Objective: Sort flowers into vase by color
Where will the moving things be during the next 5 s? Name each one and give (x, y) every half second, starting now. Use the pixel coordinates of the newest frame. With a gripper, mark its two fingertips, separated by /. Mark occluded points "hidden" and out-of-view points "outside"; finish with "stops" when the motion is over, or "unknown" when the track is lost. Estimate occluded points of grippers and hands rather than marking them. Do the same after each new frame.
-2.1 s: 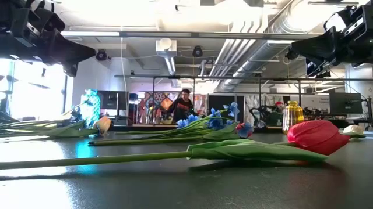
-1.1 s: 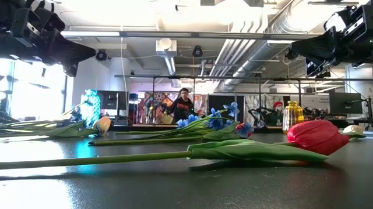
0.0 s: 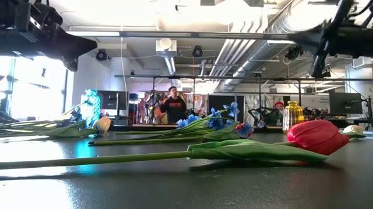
left gripper: (97, 45)/(96, 44) (95, 26)/(94, 25) (98, 38)/(97, 36) (104, 52)/(103, 50) (111, 64)/(109, 62) (117, 75)/(116, 73) (119, 64)/(118, 62) (120, 58)/(119, 56) stops
right gripper: (287, 36)/(288, 38) (286, 61)/(288, 62) (270, 46)/(273, 47) (272, 49)/(274, 50) (287, 71)/(289, 72) (301, 93)/(304, 93) (329, 108)/(345, 107) (316, 125)/(340, 128) (325, 132)/(347, 134) (320, 134)/(342, 136) (322, 134)/(330, 134)

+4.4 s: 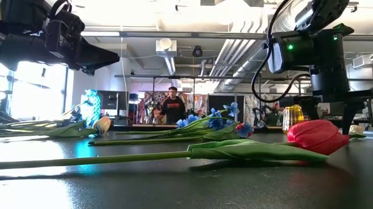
white tulip with green stem: (340, 132) hidden (279, 83) (277, 78) (283, 72) (290, 69) (292, 69) (293, 71) (296, 80) (299, 87) (300, 87)
left gripper: (119, 59)/(118, 57) (119, 59)/(118, 57) (120, 60)/(119, 58) (121, 63)/(120, 62) (120, 74)/(119, 72) (119, 87)/(117, 85) (119, 88)/(118, 86) (121, 84)/(119, 82) stops
right gripper: (320, 134)/(344, 136) (322, 134)/(333, 135) (298, 107)/(302, 108) (276, 75)/(279, 76) (280, 61)/(283, 61) (287, 57)/(291, 57) (289, 57)/(293, 57) (291, 59)/(294, 59) (294, 67)/(298, 67) (293, 75)/(302, 72) (278, 84)/(291, 79)

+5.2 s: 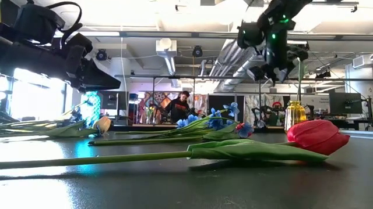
cream tulip with green stem: (174, 131) (174, 131) (174, 131) (174, 131) (174, 131) (174, 131) (174, 121) (168, 130) (168, 130) (170, 130) (172, 130)
left gripper: (121, 86)/(119, 84) (137, 72)/(135, 73) (164, 97)/(162, 98) (182, 122)/(177, 121) (175, 130)/(171, 129) (173, 131)/(171, 131) (174, 121)/(173, 121) (177, 124)/(168, 124) (173, 131)/(171, 130) stops
right gripper: (273, 86)/(282, 83) (250, 91)/(256, 91) (245, 102)/(251, 102) (241, 106)/(248, 106) (244, 107)/(251, 106) (244, 107)/(251, 106) (246, 109)/(253, 108) stops

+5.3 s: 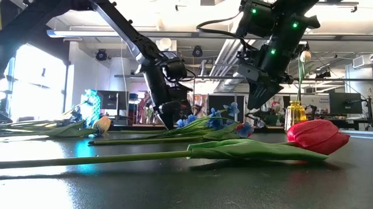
cream tulip with green stem: (174, 130) (176, 118) (172, 128) (171, 131) (171, 131) (174, 129) (174, 122) (170, 126) (168, 130) (168, 130) (167, 125)
left gripper: (171, 131)/(170, 131) (177, 120)/(176, 120) (189, 119)/(183, 119) (191, 125)/(186, 125) (186, 131)/(184, 130) (186, 128)/(184, 127) (180, 123)/(178, 122) (177, 126)/(173, 126) (177, 129)/(171, 128) (175, 129)/(172, 129) (169, 126)/(168, 126)
right gripper: (248, 109)/(256, 109) (258, 122)/(266, 121) (263, 130)/(271, 130) (262, 132)/(270, 131) (262, 132)/(270, 131) (264, 132)/(272, 132) (266, 134)/(274, 133) (266, 134)/(274, 133) (264, 133)/(272, 132) (263, 133)/(271, 132) (254, 122)/(262, 123)

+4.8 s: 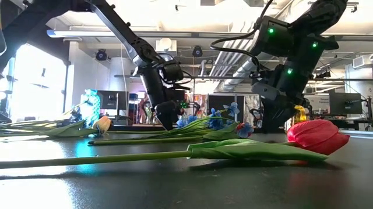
cream tulip with green stem: (168, 130) (166, 117) (164, 111) (162, 131) (162, 131) (162, 131) (164, 131) (164, 131) (164, 131) (165, 131) (171, 127)
left gripper: (171, 131)/(169, 131) (168, 119)/(166, 118) (164, 111)/(162, 111) (159, 123)/(155, 124) (157, 132)/(156, 131) (157, 132)/(156, 131) (178, 111)/(175, 111) (196, 80)/(194, 80) (179, 125)/(175, 125) (175, 131)/(173, 131) (179, 127)/(177, 126)
right gripper: (262, 133)/(270, 132) (241, 106)/(250, 108) (226, 85)/(235, 90) (234, 92)/(242, 96) (237, 92)/(246, 96) (240, 90)/(249, 93) (220, 73)/(231, 78) (214, 96)/(225, 100) (221, 97)/(230, 102) (223, 94)/(233, 99) (230, 82)/(240, 86)

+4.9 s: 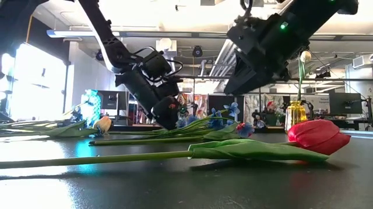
cream tulip with green stem: (167, 130) (192, 101) (210, 60) (207, 40) (200, 34) (205, 31) (231, 35) (257, 38) (276, 39) (284, 39) (291, 39)
left gripper: (175, 131)/(174, 130) (193, 102)/(191, 102) (207, 63)/(205, 64) (206, 43)/(205, 44) (199, 37)/(197, 38) (194, 41)/(193, 42) (195, 59)/(193, 61) (195, 77)/(193, 79) (195, 88)/(194, 91) stops
right gripper: (224, 92)/(235, 96) (246, 70)/(255, 74) (255, 80)/(263, 83) (246, 67)/(254, 71) (219, 35)/(230, 43) (212, 19)/(222, 29) (233, 29)/(241, 34) (255, 38)/(259, 40) (271, 44)/(274, 43) (280, 43)/(283, 43) (287, 43)/(291, 42)

